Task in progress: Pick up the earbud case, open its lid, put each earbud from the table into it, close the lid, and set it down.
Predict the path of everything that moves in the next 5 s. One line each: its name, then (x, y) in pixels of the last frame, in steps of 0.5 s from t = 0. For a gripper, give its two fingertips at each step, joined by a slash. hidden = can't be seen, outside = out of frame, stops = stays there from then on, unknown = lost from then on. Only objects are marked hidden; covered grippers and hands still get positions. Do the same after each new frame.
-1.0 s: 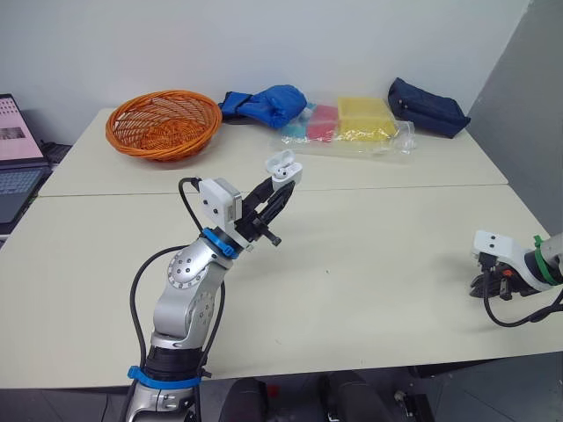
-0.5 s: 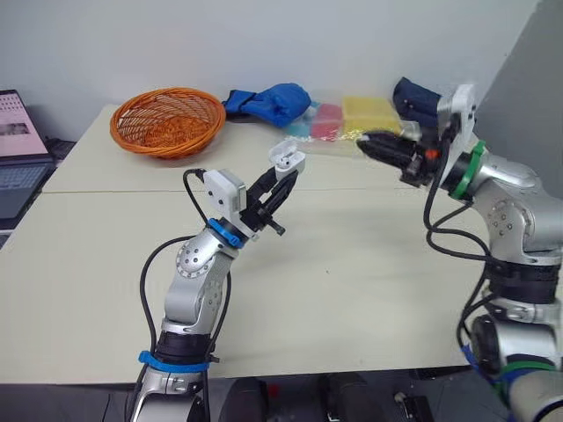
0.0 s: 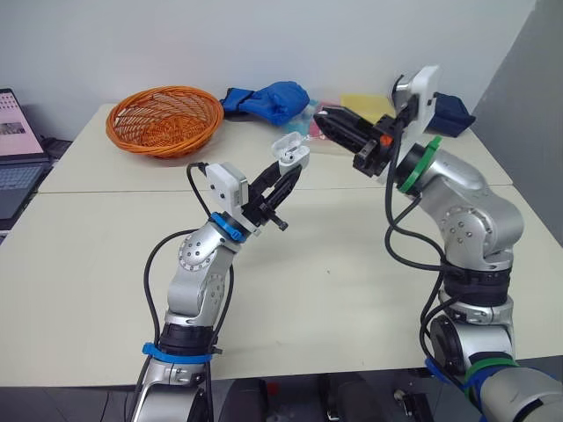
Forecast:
white earbud case: (291, 152) (292, 154) (293, 155) (293, 156) (294, 156) (314, 169) (313, 178) (318, 180) (321, 180) (307, 172) (304, 195)
white earbud: (288, 156) (289, 157) (291, 159) (290, 160) (291, 160) (310, 172) (311, 182) (315, 184) hidden hidden hidden
white earbud: (321, 113) (313, 125) (305, 137) (301, 152) (303, 153) (324, 167) (324, 177) (328, 179) hidden hidden hidden
left gripper: (286, 159)/(301, 165) (287, 160)/(302, 166) (288, 162)/(304, 168) (289, 163)/(304, 170) (288, 164)/(303, 170) (308, 174)/(321, 183) (308, 183)/(320, 193) (312, 185)/(325, 194) (314, 180)/(326, 190) (300, 172)/(313, 179) (299, 195)/(308, 202)
right gripper: (314, 117)/(321, 108) (306, 128)/(314, 119) (299, 138)/(307, 131) (297, 153)/(311, 140) (326, 143)/(346, 123) (345, 136)/(348, 132) (296, 130)/(299, 126) (308, 155)/(311, 150) (317, 157)/(320, 153) (305, 168)/(309, 163) (345, 193)/(354, 172)

